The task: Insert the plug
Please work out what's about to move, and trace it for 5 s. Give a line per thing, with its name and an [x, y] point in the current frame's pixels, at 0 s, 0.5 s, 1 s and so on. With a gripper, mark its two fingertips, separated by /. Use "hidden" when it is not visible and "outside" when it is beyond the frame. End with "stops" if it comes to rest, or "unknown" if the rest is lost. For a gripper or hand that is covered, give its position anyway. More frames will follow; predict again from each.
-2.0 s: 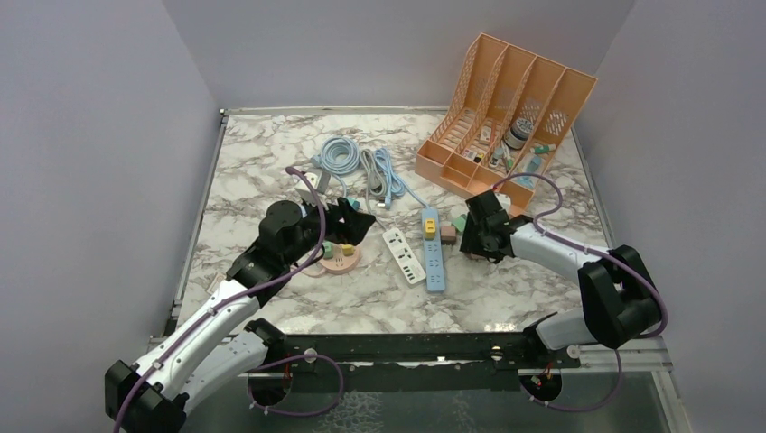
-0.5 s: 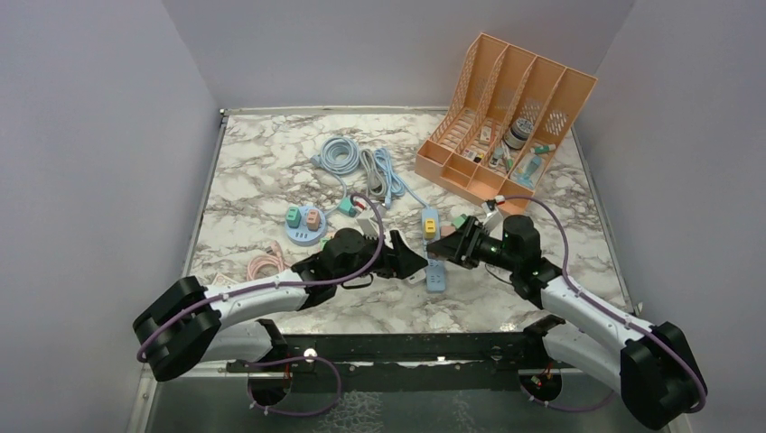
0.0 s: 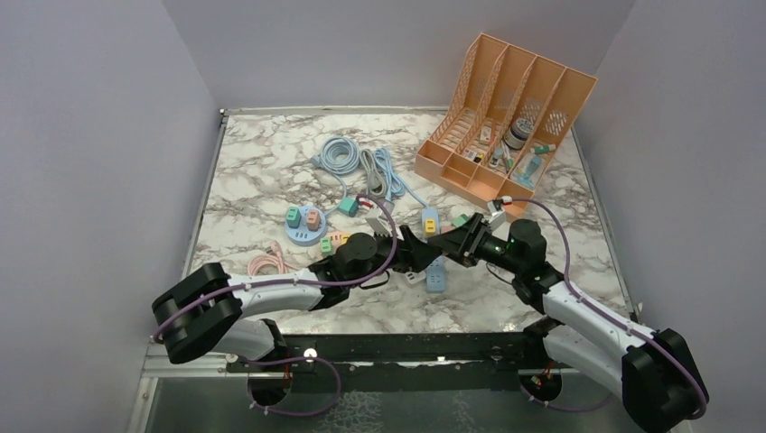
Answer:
pink plug adapter: hidden hidden hidden [433, 218] [435, 222] [437, 222] [438, 223] [441, 231] [445, 242] [437, 250] [433, 246]
robot's left gripper: [423, 247]/[441, 249] [433, 241]/[443, 242] [437, 238]/[443, 238] [429, 227]/[434, 227] [432, 230]/[436, 230] [436, 232]/[439, 232] [436, 230]/[439, 230] [395, 224]/[411, 222] [345, 216]/[374, 221] [338, 217]/[367, 223] [336, 219]/[365, 225]
robot's right gripper: [430, 240]/[435, 247] [432, 234]/[435, 241] [432, 230]/[436, 238] [438, 225]/[440, 234] [439, 224]/[439, 230] [439, 225]/[437, 226] [438, 222]/[436, 223] [438, 224]/[441, 225] [449, 247]/[457, 248] [438, 248]/[447, 248] [431, 243]/[441, 243]

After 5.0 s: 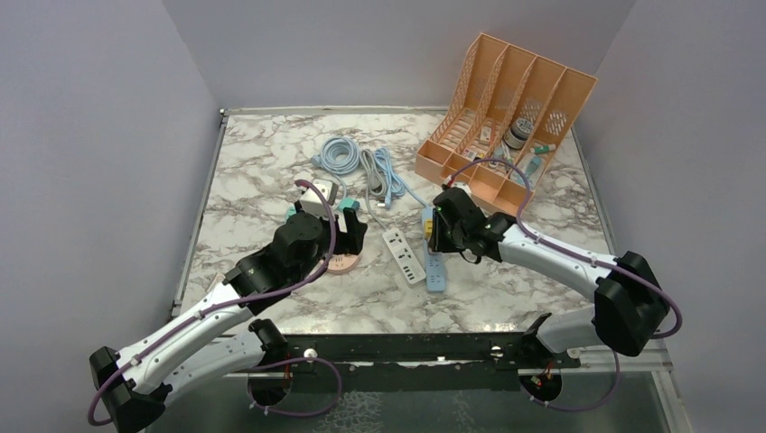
green plug adapter: hidden hidden hidden hidden hidden hidden hidden [460, 224] [460, 224] hidden [421, 220]
robot's left gripper: [336, 219]/[365, 225] [336, 219]/[365, 224] [332, 218]/[361, 223] [330, 217]/[360, 222] [330, 217]/[360, 222] [332, 218]/[362, 224] [351, 220]/[379, 228] [360, 222]/[387, 230] [360, 222]/[387, 230] [362, 225]/[389, 230] [366, 222]/[390, 219]
robot's right gripper: [431, 243]/[441, 243] [431, 242]/[440, 242] [427, 243]/[437, 243] [428, 247]/[437, 246] [427, 245]/[436, 245] [421, 236]/[443, 236] [454, 223]/[478, 230] [453, 218]/[477, 228] [455, 219]/[470, 226] [454, 208]/[469, 212] [420, 228]/[429, 222]

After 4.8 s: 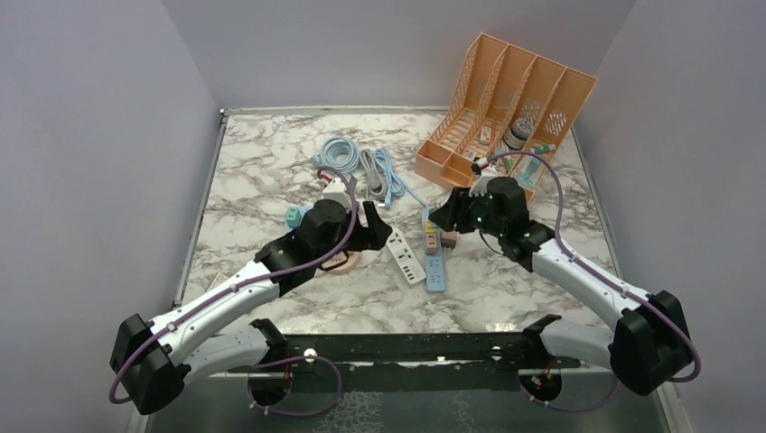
green plug adapter: [429, 216] [409, 224] [400, 227] [401, 225] [399, 221] [399, 213] [397, 209] [400, 206] [412, 227] [432, 239] [444, 259]
robot's left gripper: [364, 227]/[390, 228] [378, 218]/[399, 212] [390, 232]/[401, 228] [395, 231]/[401, 229] [391, 221]/[396, 219] [392, 210]/[395, 208] [391, 208]/[393, 206] [392, 205]/[394, 203] [379, 214]/[393, 214] [335, 204]/[361, 206] [331, 213]/[358, 213]
robot's right gripper: [431, 216]/[444, 215] [396, 238]/[402, 225] [391, 237]/[395, 222] [391, 240]/[397, 221] [409, 230]/[417, 223] [403, 215]/[404, 217] [400, 211]/[398, 213] [400, 210]/[398, 212] [411, 230]/[413, 230] [435, 242]/[443, 242] [447, 263]/[456, 261]

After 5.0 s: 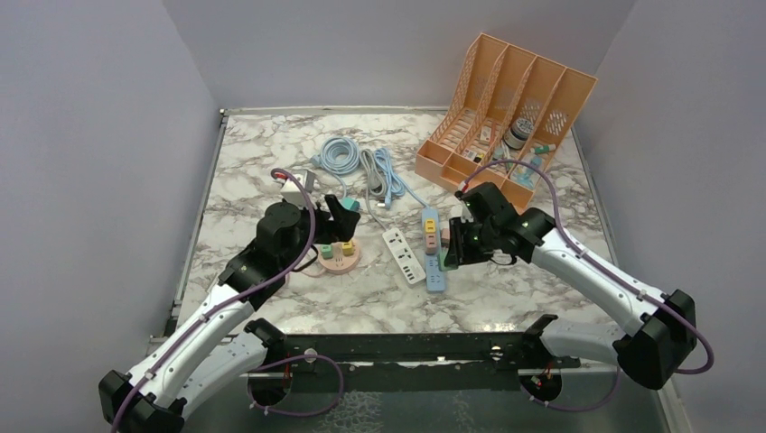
robot's left gripper: [331, 213]/[358, 213] [330, 210]/[355, 211] [330, 210]/[355, 212] [329, 210]/[354, 211] [329, 210]/[354, 211] [329, 210]/[354, 211] [329, 210]/[354, 211] [329, 210]/[354, 211] [329, 210]/[354, 211] [329, 210]/[354, 211] [347, 213]/[370, 218]
robot's right gripper: [447, 263]/[456, 262] [439, 266]/[447, 265] [438, 259]/[447, 258] [438, 259]/[447, 258] [435, 259]/[445, 259] [433, 259]/[442, 258] [432, 257]/[442, 256] [434, 255]/[443, 256] [429, 259]/[438, 258] [425, 252]/[444, 252] [447, 222]/[466, 226]

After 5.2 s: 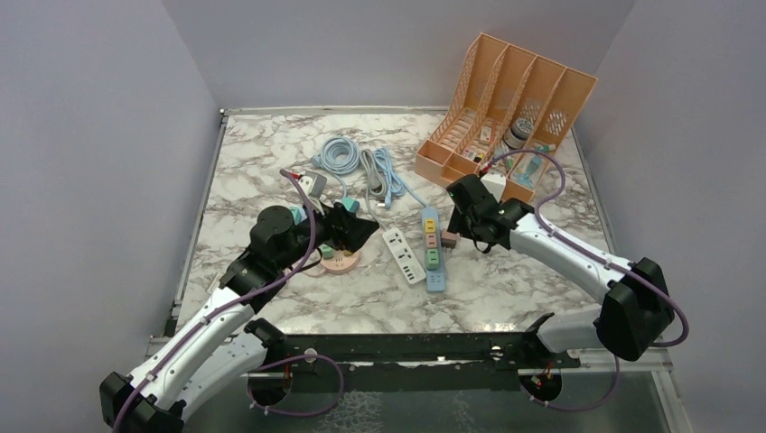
brownish pink plug adapter: [449, 239] [449, 239] [450, 241] [449, 237] [445, 228] [440, 218] [436, 213] hidden [427, 216] [428, 224] [428, 239]
robot's left gripper: [357, 214]/[378, 223] [362, 216]/[382, 225] [362, 216]/[382, 225] [360, 215]/[381, 224] [364, 217]/[384, 223] [398, 228]/[420, 234] [425, 210]/[446, 215] [433, 208]/[440, 209] [424, 212]/[430, 214] [421, 225]/[425, 228] [422, 234]/[424, 238]
robot's right gripper: [455, 225]/[475, 231] [440, 228]/[461, 233] [442, 228]/[460, 231] [448, 236]/[467, 240] [448, 232]/[463, 236] [440, 206]/[449, 216] [437, 200]/[442, 212] [434, 198]/[442, 220] [441, 199]/[458, 209] [434, 234]/[448, 220] [430, 249]/[435, 234]

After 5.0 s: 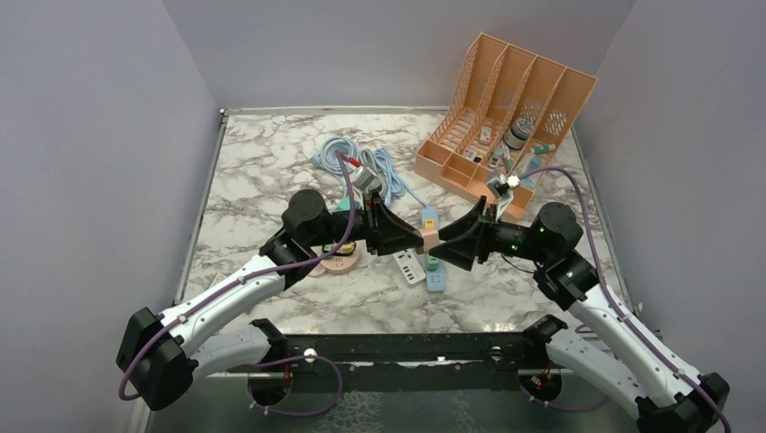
brownish pink plug adapter: [429, 239] [428, 241] [427, 243] [426, 250] [435, 268] [437, 274] hidden hidden hidden hidden hidden
robot's left gripper: [422, 234]/[424, 238] [422, 236]/[424, 241] [421, 236]/[424, 244] [376, 210]/[396, 223] [348, 207]/[374, 215] stops
robot's right gripper: [431, 249]/[435, 234] [426, 252]/[425, 243] [426, 250]/[425, 245] [425, 254]/[428, 253] [439, 271]/[446, 271] [442, 279]/[451, 278] [436, 279]/[446, 279] [434, 278]/[444, 278] stops

